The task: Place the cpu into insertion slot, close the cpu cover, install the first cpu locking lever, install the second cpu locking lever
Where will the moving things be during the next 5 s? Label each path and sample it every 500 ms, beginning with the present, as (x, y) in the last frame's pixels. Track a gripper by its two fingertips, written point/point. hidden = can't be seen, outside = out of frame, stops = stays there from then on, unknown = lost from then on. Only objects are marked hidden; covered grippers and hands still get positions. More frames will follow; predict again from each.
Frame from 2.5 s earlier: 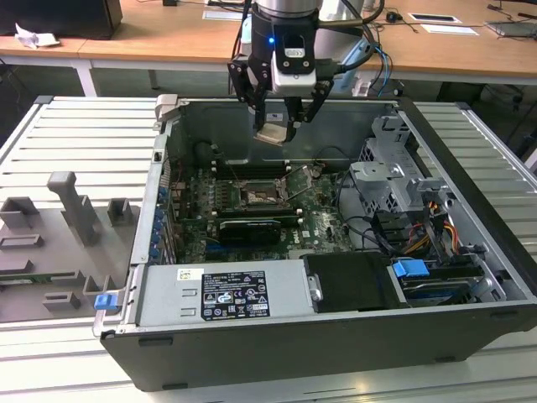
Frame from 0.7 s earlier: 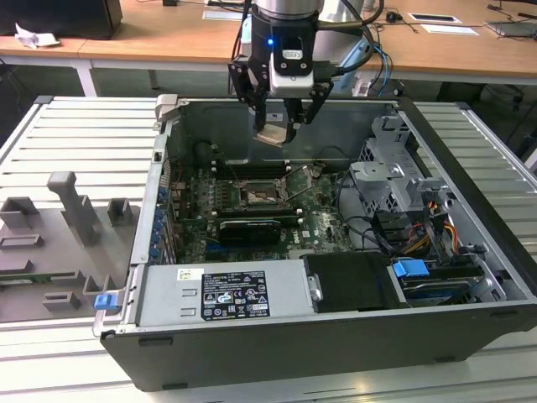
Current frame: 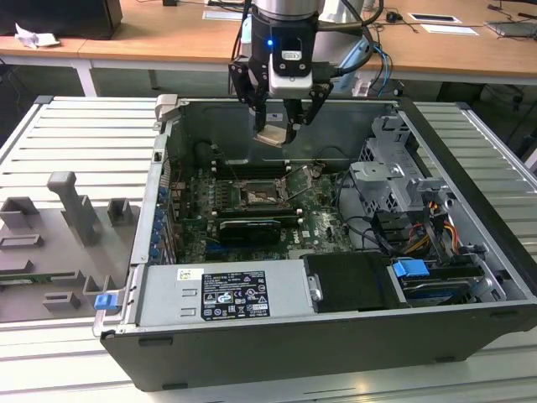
gripper: (288, 144)/(262, 135) (288, 145)/(263, 135) (288, 145)/(263, 135) (288, 146)/(264, 136) (288, 147)/(264, 136) (288, 147)/(264, 136) (288, 148)/(265, 137) (288, 149)/(266, 137) (288, 150)/(267, 137) (288, 152)/(268, 138) (288, 155)/(269, 140)

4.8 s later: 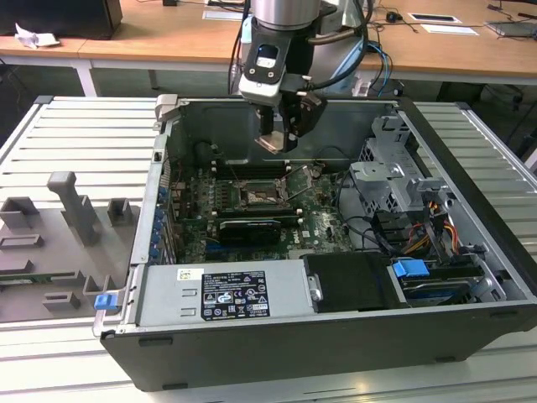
silver square CPU: (274, 142) (275, 147) (276, 152) (276, 158) (274, 163) (270, 168) (269, 171) (268, 173) (267, 176) (265, 179) (263, 181)
gripper: (288, 153)/(269, 139) (287, 159)/(271, 144) (286, 165)/(273, 148) (285, 170)/(274, 152) (283, 176)/(275, 158) (277, 181)/(269, 163) (275, 185)/(270, 167) (274, 189)/(270, 171) (272, 189)/(268, 172) (268, 192)/(265, 174) (267, 193)/(264, 176)

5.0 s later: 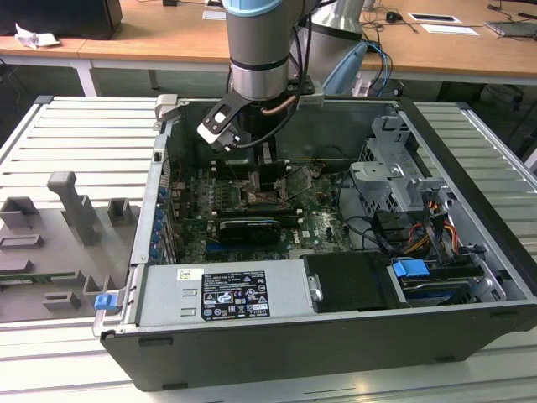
silver square CPU: (263, 181) (262, 184) (261, 187) (261, 189) stops
gripper: (267, 193)/(264, 176) (265, 195)/(263, 178) (264, 198)/(262, 181) (263, 200)/(262, 183) stops

